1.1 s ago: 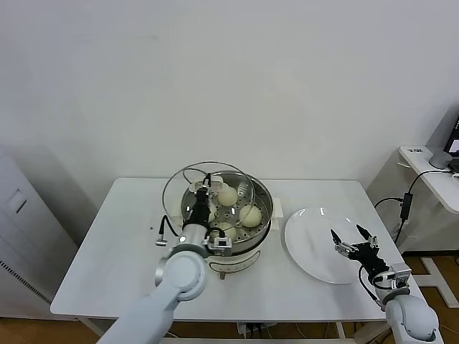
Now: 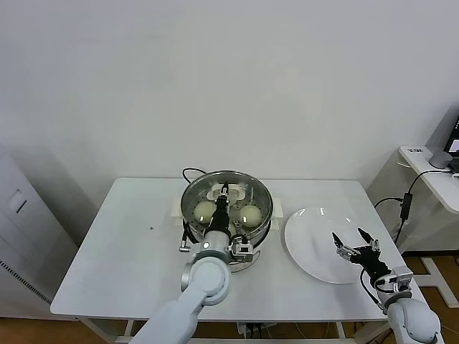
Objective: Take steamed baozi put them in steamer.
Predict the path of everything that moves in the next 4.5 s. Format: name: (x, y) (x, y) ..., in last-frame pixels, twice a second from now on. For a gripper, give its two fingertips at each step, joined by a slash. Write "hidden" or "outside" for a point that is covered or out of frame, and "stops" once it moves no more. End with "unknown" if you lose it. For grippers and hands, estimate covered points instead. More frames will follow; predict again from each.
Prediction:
robot's left gripper: (226, 182)/(226, 184) (227, 184)/(227, 186) (225, 186)/(226, 190) (228, 180)/(240, 199) (169, 166)/(198, 178) (125, 205)/(152, 208) (124, 224)/(149, 226) (125, 232)/(150, 234) (126, 234)/(151, 235) (128, 235)/(153, 236)

